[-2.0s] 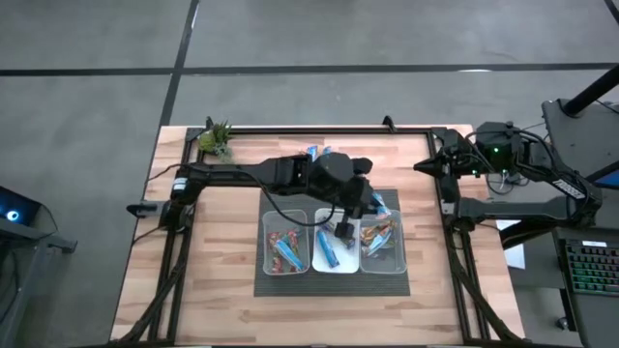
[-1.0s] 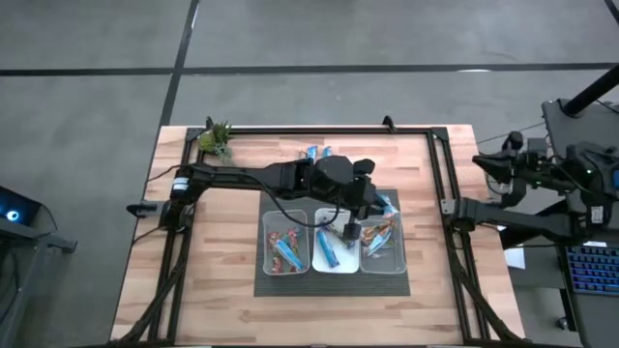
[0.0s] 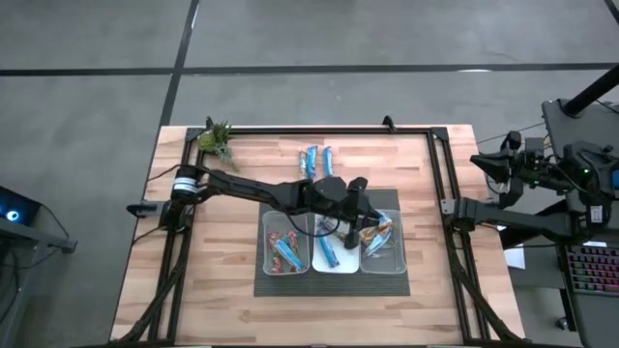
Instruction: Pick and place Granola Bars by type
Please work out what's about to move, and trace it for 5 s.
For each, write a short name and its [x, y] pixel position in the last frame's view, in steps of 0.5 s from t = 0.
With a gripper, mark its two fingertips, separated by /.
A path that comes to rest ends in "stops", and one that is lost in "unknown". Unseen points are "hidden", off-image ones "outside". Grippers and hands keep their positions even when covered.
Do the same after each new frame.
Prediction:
blue and orange granola bar: [380, 217] [380, 214] [381, 210] [382, 214] [380, 223] [380, 226] [379, 229] [379, 229] [379, 230] [384, 232] [389, 233]
robot's left gripper: [386, 220]/[386, 223] [387, 219]/[387, 221] [389, 208]/[389, 211] [391, 216]/[390, 219] [390, 229]/[389, 231] [390, 232]/[390, 234] [388, 232]/[387, 234] [390, 229]/[389, 231] [388, 227]/[386, 232] stops

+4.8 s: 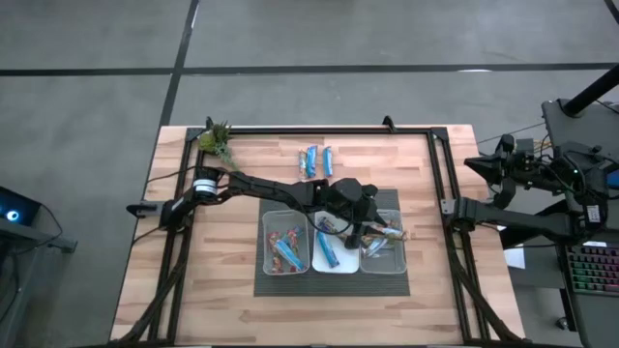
robot's left gripper: [387, 226]/[385, 233] [384, 221]/[383, 226] [374, 212]/[374, 212] [354, 196]/[354, 196] [312, 175]/[312, 175] [281, 163]/[281, 163] stops
robot's right gripper: [462, 161]/[462, 161] [463, 160]/[463, 160] [459, 160]/[459, 160] [451, 161]/[451, 161] [428, 159]/[428, 159] [393, 151]/[393, 151] [366, 128]/[366, 128] [354, 129]/[354, 129] [334, 131]/[343, 129] [317, 123]/[327, 118] [316, 126]/[326, 121]

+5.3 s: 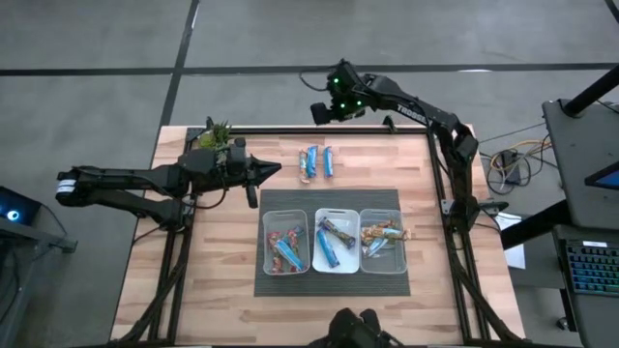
robot's right gripper: [317, 121]/[328, 119] [316, 112]/[329, 113] [322, 129]/[335, 131] [324, 140]/[336, 141] [315, 137]/[327, 138] [305, 113]/[316, 114] [299, 119]/[309, 120] [307, 138]/[318, 138] [324, 149]/[336, 147] [321, 151]/[333, 149] [316, 149]/[328, 148]

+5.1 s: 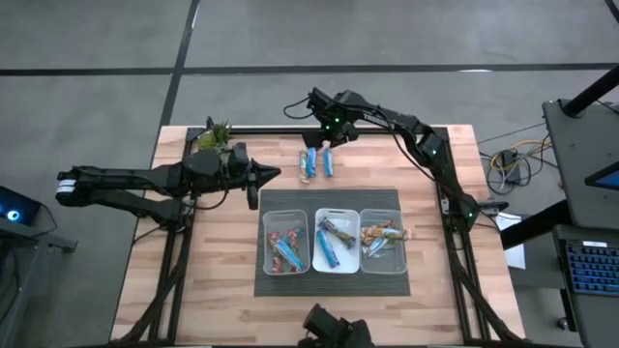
blue granola bar: [328, 161] [328, 161] [328, 162] [329, 162] [329, 162] [330, 162] [330, 162] [329, 160] [327, 154] [325, 149] [322, 145]
robot's right gripper: [316, 150]/[328, 148] [321, 156]/[333, 154] [320, 154]/[332, 152] [321, 160]/[333, 159] [323, 162]/[334, 160] [325, 162]/[331, 161] [327, 161]/[329, 161] [327, 161]/[329, 161] [324, 153]/[326, 153] [320, 143]/[322, 142] [318, 139]/[320, 138]

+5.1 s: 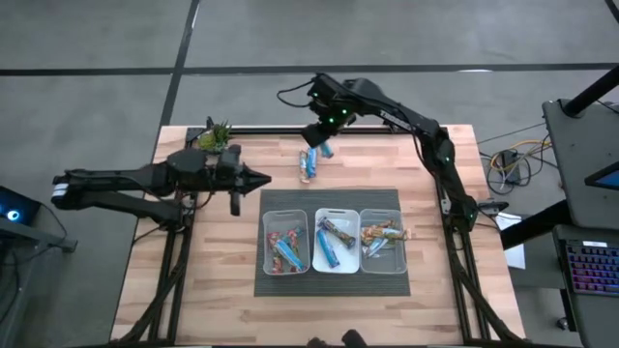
blue granola bar: [322, 144] [317, 149] [312, 155] [305, 164] [300, 170] [298, 176] [294, 194] [288, 209] [286, 223] [286, 229] [286, 230]
robot's left gripper: [272, 179]/[272, 179] [258, 174]/[258, 174] [252, 172]/[252, 172] [244, 169]/[244, 169] [235, 168]/[235, 168] stops
robot's right gripper: [317, 139]/[319, 138] [311, 146]/[312, 144] [312, 152]/[313, 150] [302, 170]/[302, 167] [295, 170]/[295, 167] [295, 177]/[295, 174] [290, 196]/[290, 193] [286, 212]/[286, 209] [286, 226]/[286, 223] [287, 232]/[287, 230] [286, 233]/[287, 229]

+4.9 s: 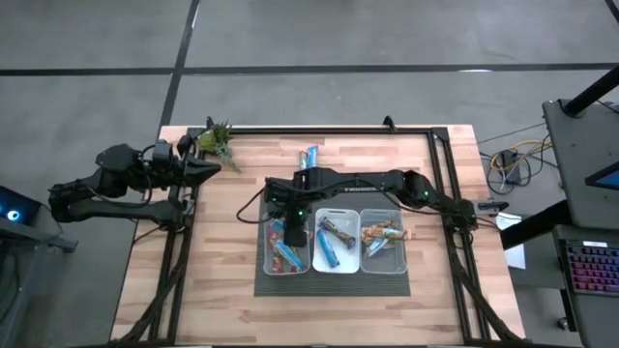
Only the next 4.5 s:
robot's left gripper: [235, 171]/[235, 171] [235, 171]/[235, 171] [235, 171]/[235, 171] [235, 171]/[235, 171] [237, 171]/[237, 171] [241, 169]/[241, 169] [247, 157]/[247, 157] [258, 140]/[260, 144] [264, 118]/[274, 129] [277, 110]/[289, 119]
robot's right gripper: [286, 232]/[286, 230] [284, 234]/[285, 227] [284, 233]/[284, 226] [284, 218]/[284, 218] [298, 178]/[298, 178] [319, 159]/[319, 159] [333, 155]/[333, 155] [351, 158]/[351, 158] [353, 158]/[353, 158] [355, 161]/[355, 161]

